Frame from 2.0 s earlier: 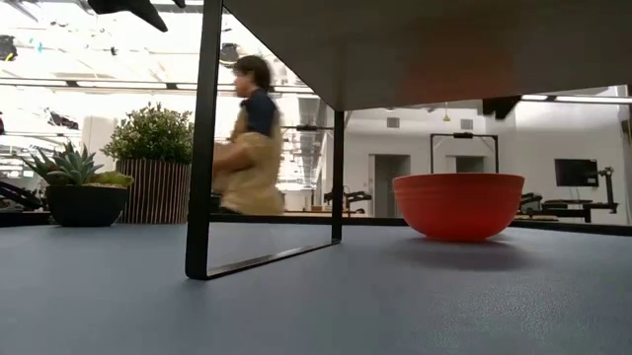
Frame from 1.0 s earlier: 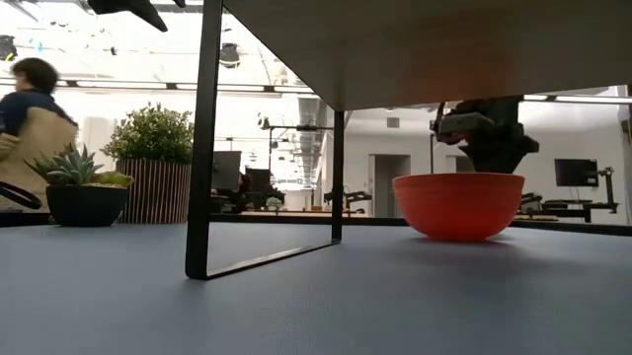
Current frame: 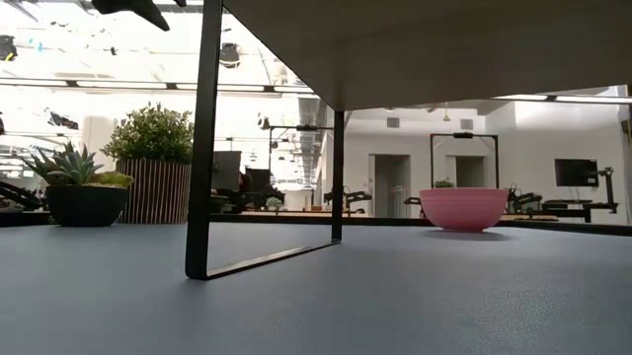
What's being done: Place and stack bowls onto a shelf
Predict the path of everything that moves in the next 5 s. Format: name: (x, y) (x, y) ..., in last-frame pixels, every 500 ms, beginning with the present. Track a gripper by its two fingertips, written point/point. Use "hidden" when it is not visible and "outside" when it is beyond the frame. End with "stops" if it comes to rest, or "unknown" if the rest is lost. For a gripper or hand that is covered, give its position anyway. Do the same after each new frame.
pink bowl: (464, 209) (464, 209) (464, 209) (464, 209) (464, 209) (464, 209) (464, 209) (464, 209) (464, 209) (464, 209) (450, 182)
right gripper: outside outside outside outside outside outside outside outside (446, 142)/(454, 139) (443, 188)/(449, 185) (431, 178)/(435, 175)

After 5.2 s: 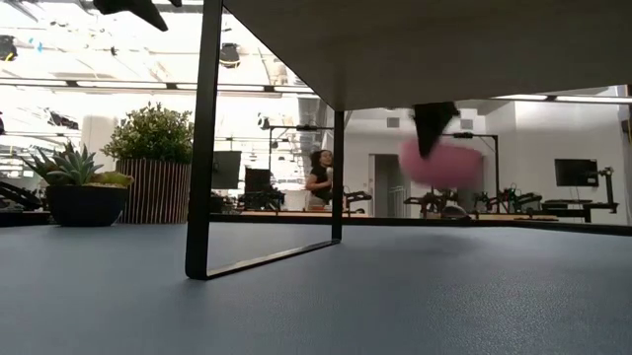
left gripper: (166, 30)/(181, 6) (170, 28)/(186, 1) (173, 26)/(189, 0) (175, 25)/(192, 1) (178, 29)/(196, 6) stops

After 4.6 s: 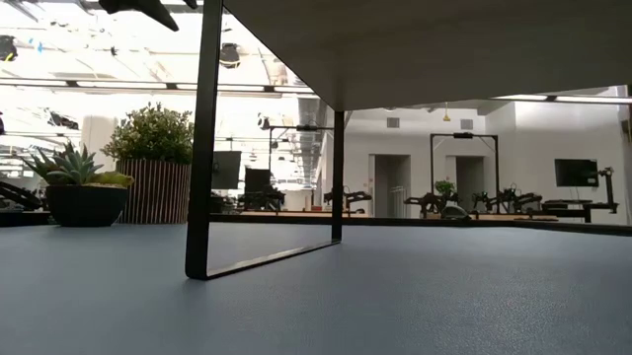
left gripper: (178, 30)/(196, 8) (178, 31)/(196, 9) (178, 31)/(197, 9) (179, 33)/(199, 12) outside outside outside outside outside outside (103, 0)/(67, 0)

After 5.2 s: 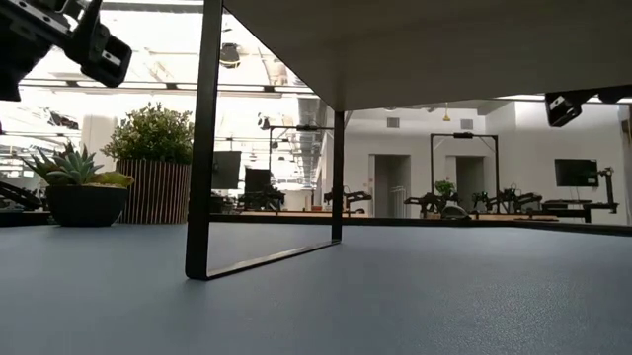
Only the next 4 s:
left gripper: (103, 0)/(67, 0) (132, 56)/(84, 13) (140, 66)/(98, 24) (149, 76)/(113, 35) (155, 84)/(124, 44) stops

